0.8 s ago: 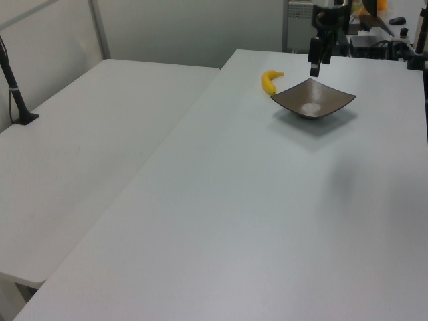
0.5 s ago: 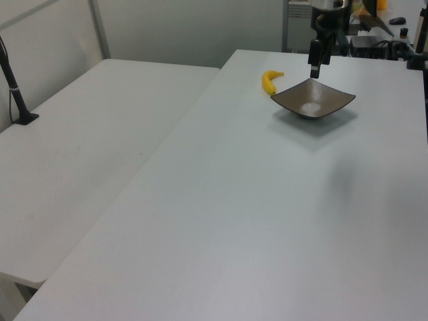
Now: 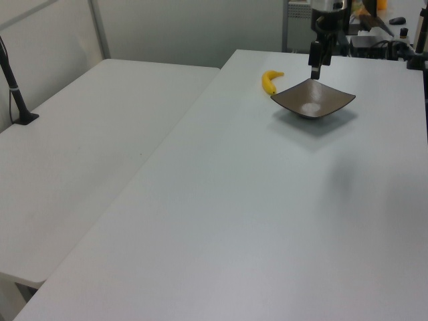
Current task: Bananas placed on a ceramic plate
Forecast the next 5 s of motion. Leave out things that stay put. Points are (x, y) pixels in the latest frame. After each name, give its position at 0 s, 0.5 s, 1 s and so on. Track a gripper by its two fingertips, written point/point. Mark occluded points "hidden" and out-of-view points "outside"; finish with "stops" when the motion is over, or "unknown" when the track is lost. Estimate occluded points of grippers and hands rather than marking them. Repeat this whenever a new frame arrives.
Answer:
gripper: (326, 66)/(315, 79) (322, 64)/(311, 76) (308, 64)/(290, 73) (297, 60)/(276, 67) (299, 56)/(276, 60) (296, 57)/(274, 60) (287, 66)/(267, 67) (280, 74)/(260, 75) (281, 81)/(261, 82) (280, 85)/(262, 86) (273, 85)/(266, 86)

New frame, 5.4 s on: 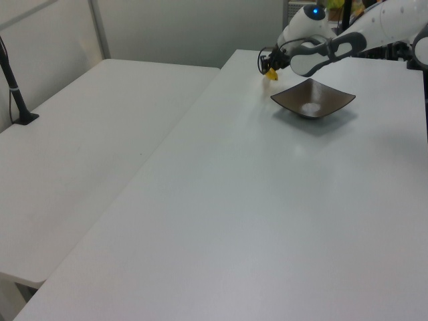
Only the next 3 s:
yellow banana: (270, 70) (279, 60) (293, 74) (303, 99) stops
gripper: (271, 71)/(264, 71) (281, 64)/(273, 64) (296, 76)/(289, 77) (312, 82)/(298, 87) (318, 77)/(300, 87) (322, 76)/(310, 90) (324, 80)/(314, 93)

